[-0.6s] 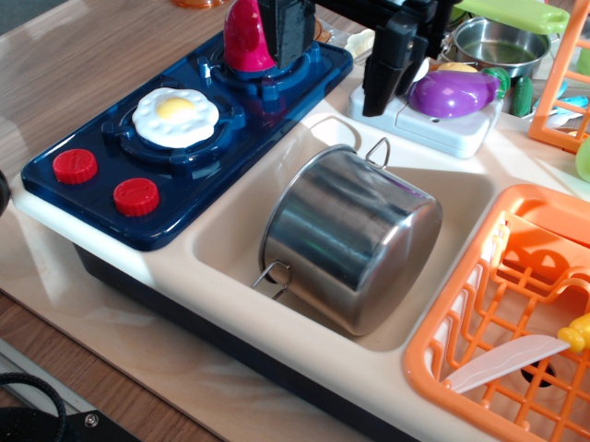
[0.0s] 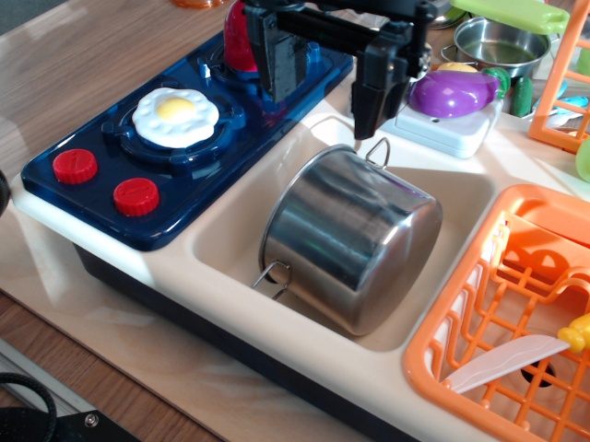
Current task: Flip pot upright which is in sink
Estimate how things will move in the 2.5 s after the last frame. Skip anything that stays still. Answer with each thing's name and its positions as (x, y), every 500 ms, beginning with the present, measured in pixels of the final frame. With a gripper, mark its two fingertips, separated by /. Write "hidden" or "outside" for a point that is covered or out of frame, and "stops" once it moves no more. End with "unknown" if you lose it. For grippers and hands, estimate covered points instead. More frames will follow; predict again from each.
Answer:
stainless steel pot: (348, 238) (348, 238) (348, 238) (368, 250) (357, 248) (331, 242)
black robot gripper: (277, 100)/(361, 139) (289, 139)/(371, 153) (301, 177)/(390, 184) (335, 199)/(424, 204) (379, 222)/(430, 230) (383, 236)/(419, 245)

